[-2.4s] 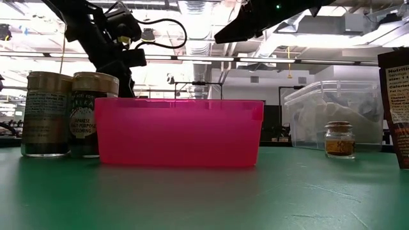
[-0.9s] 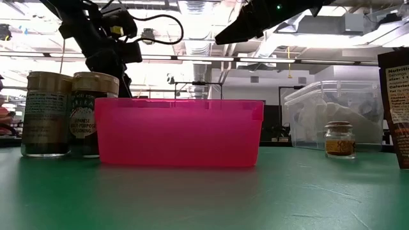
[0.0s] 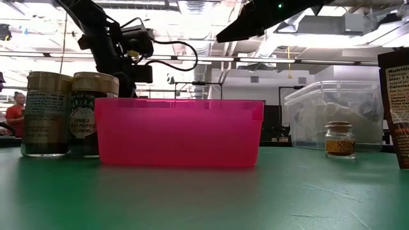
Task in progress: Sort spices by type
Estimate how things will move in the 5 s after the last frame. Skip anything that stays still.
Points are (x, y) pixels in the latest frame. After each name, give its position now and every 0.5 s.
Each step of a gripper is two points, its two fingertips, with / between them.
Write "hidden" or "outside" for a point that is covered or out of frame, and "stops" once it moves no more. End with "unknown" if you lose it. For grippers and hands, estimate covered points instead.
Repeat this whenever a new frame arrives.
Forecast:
red rectangular spice tin: hidden (146, 97) (153, 73) (166, 91) hidden hidden hidden hidden hidden hidden hidden
robot's left gripper: (137, 126)/(135, 126) (150, 98)/(148, 97) (160, 68)/(154, 58) (178, 94)/(172, 89) (180, 91)/(177, 88) (182, 96)/(179, 94) (182, 96)/(178, 94) (162, 95)/(159, 97) (144, 109)/(142, 110) (137, 118)/(134, 119) (128, 119)/(116, 124)
robot's right gripper: (218, 36)/(218, 39) (244, 48)/(245, 50) (248, 33)/(249, 37) (248, 30)/(248, 34) stops

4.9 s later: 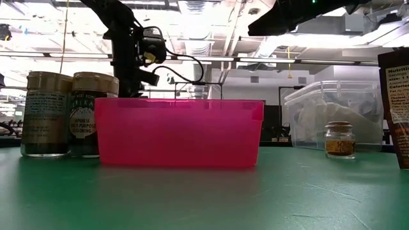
robot's left gripper: (131, 118)/(124, 122) (125, 127)/(107, 131) (131, 127)/(114, 129) (142, 114)/(129, 120) (144, 117)/(122, 119) (142, 127)/(114, 129) (147, 133)/(121, 135) (142, 133)/(115, 135) (148, 123)/(122, 126) (147, 131)/(123, 132) (156, 128)/(131, 132)

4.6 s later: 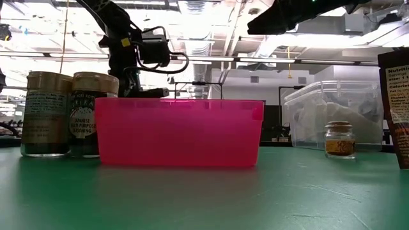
robot's left gripper: (150, 130)/(125, 132) (158, 128)/(133, 132) (156, 136)/(130, 140) (144, 139)/(116, 141) (145, 134)/(122, 136) (135, 131)/(115, 133) (141, 106)/(131, 110) (141, 111)/(137, 114) (138, 128)/(129, 133) (134, 132)/(125, 136) (137, 134)/(127, 136)

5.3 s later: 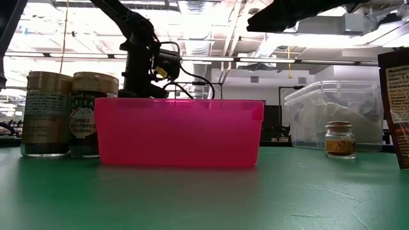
robot's left gripper: (133, 132)/(120, 133) (131, 120)/(102, 118) (136, 129)/(105, 126) (139, 128)/(108, 124) (147, 127)/(115, 124) (135, 140)/(105, 134) (132, 144)/(100, 138) (133, 144)/(107, 138) (142, 143)/(120, 140) (148, 123)/(123, 126) (170, 76)/(157, 87)
robot's right gripper: (247, 22)/(247, 29) (247, 22)/(246, 29) (247, 22)/(247, 30) (247, 22)/(247, 29) (247, 21)/(246, 29) (248, 22)/(247, 29) (247, 21)/(246, 29) (247, 21)/(246, 29) (247, 22)/(246, 29) (247, 21)/(246, 28) (231, 33)/(234, 38)

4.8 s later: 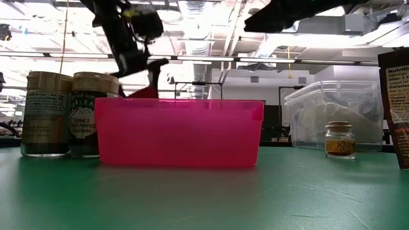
red rectangular spice tin: (143, 100) (167, 71) (169, 61) (160, 52) (153, 43) (153, 40) (156, 42) (161, 43) hidden hidden hidden
robot's left gripper: (158, 98)/(135, 107) (177, 64)/(174, 70) (181, 62)/(177, 50) (174, 58)/(165, 35) (170, 52)/(156, 26) (170, 47)/(155, 21) (172, 48)/(157, 25) (179, 49)/(167, 28) (172, 62)/(161, 48) (134, 79)/(131, 70) (142, 97)/(130, 87)
robot's right gripper: (244, 23)/(244, 30) (213, 30)/(221, 35) (195, 38)/(193, 26) (178, 41)/(167, 21) (170, 34)/(157, 15) (161, 39)/(147, 21) (161, 40)/(150, 26) (165, 45)/(156, 31) (177, 56)/(171, 49) (210, 50)/(208, 49) (222, 65)/(221, 64)

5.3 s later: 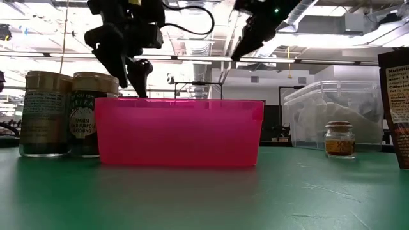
red rectangular spice tin: hidden hidden hidden hidden hidden (188, 64) (212, 65) (222, 83) hidden hidden hidden
robot's left gripper: (144, 98)/(126, 90) (143, 107)/(120, 103) (134, 125)/(113, 123) (133, 125)/(120, 125) (147, 87)/(136, 83) (193, 69)/(188, 63) (218, 75)/(218, 69) (219, 87)/(220, 83) (213, 107)/(213, 105) (213, 110)/(211, 109) (204, 68)/(202, 63)
robot's right gripper: (231, 59)/(231, 58) (232, 39)/(234, 40) (230, 35)/(232, 37) (229, 33)/(231, 34) (232, 42)/(234, 42) (240, 62)/(244, 62) (256, 47)/(259, 48) (266, 33)/(269, 35) (265, 28)/(268, 30) (265, 27)/(268, 30) (268, 32)/(270, 34)

